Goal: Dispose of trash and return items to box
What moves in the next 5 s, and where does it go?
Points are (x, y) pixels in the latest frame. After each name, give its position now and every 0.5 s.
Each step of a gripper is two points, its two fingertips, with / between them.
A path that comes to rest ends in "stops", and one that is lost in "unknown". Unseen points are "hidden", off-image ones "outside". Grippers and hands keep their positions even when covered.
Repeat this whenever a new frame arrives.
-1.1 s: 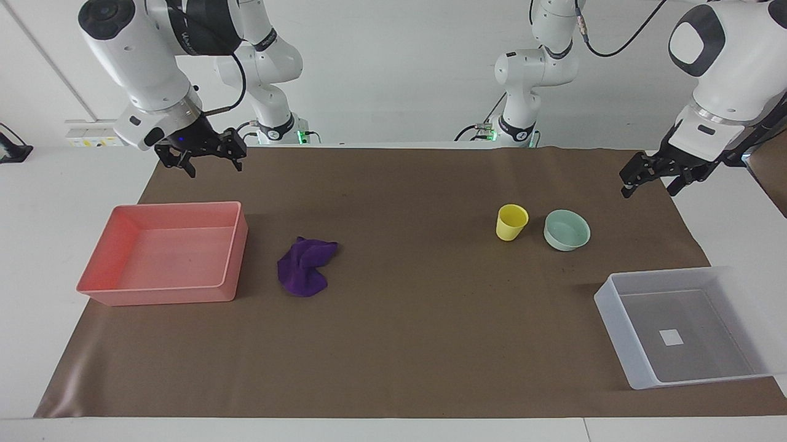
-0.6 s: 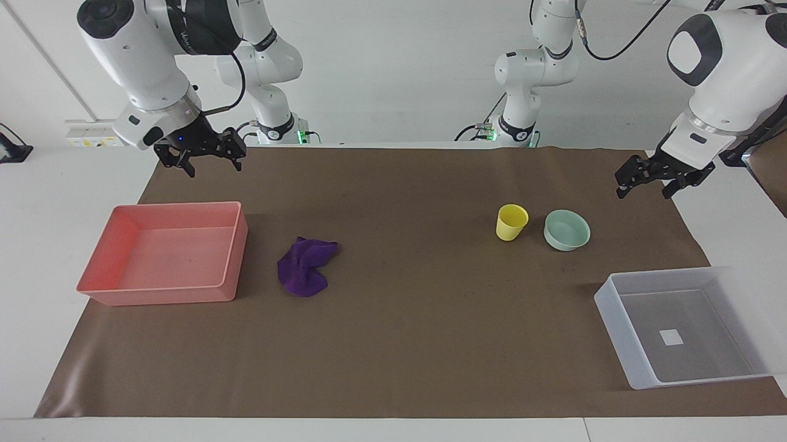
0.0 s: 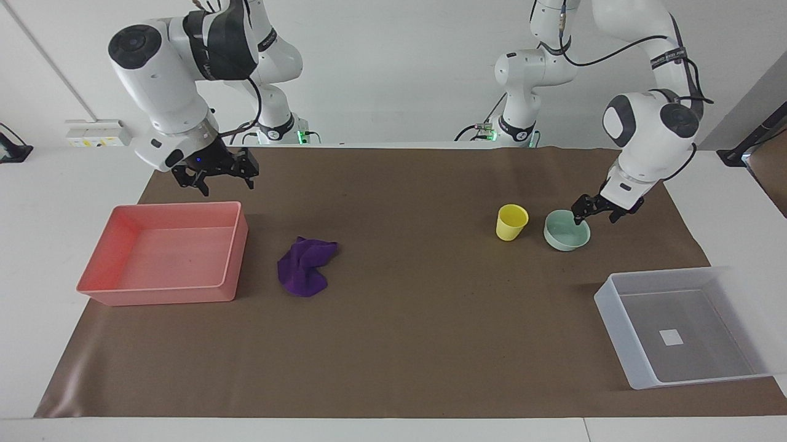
purple cloth: (305, 265) (305, 265) (305, 265) (304, 266) (294, 265) (245, 249) (199, 234) (193, 237) (200, 252) stops
pale green bowl: (567, 230) (567, 230) (614, 247) (670, 288) (675, 336) stops
yellow cup: (512, 222) (512, 222) (512, 222) (512, 222) (512, 222) (512, 222) (512, 222) (514, 223) (553, 231) (659, 255) (684, 299)
robot's left gripper: (577, 225)/(609, 223) (571, 245)/(587, 244) (630, 225)/(631, 225) (700, 301)/(701, 301) (694, 333)/(708, 328) (634, 276)/(671, 271) (519, 220)/(552, 216) (516, 227)/(534, 224) (542, 218)/(544, 218) (671, 217)/(672, 217) (706, 304)/(707, 303)
robot's right gripper: (210, 195)/(252, 189) (245, 241)/(283, 234) (272, 270)/(306, 263) (284, 275)/(302, 271) (285, 272)/(288, 271) (232, 245)/(235, 245) (171, 235)/(174, 234) (169, 232)/(182, 230) (170, 228)/(205, 222) (162, 195)/(200, 189) (171, 167)/(214, 161)

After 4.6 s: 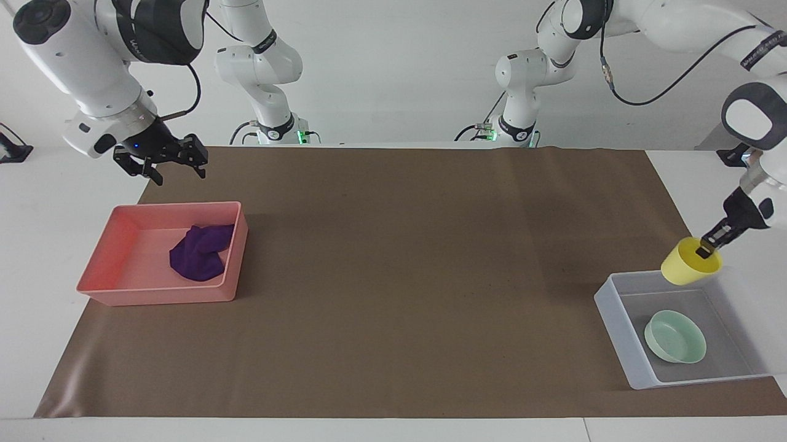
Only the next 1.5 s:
yellow cup: (689, 262) (682, 313) (680, 330) (680, 330)
robot's left gripper: (700, 246)/(701, 245) (701, 315)/(701, 314) (683, 329)/(700, 318) (654, 242)/(685, 232)
robot's right gripper: (162, 183)/(201, 177) (172, 166)/(216, 159) stops

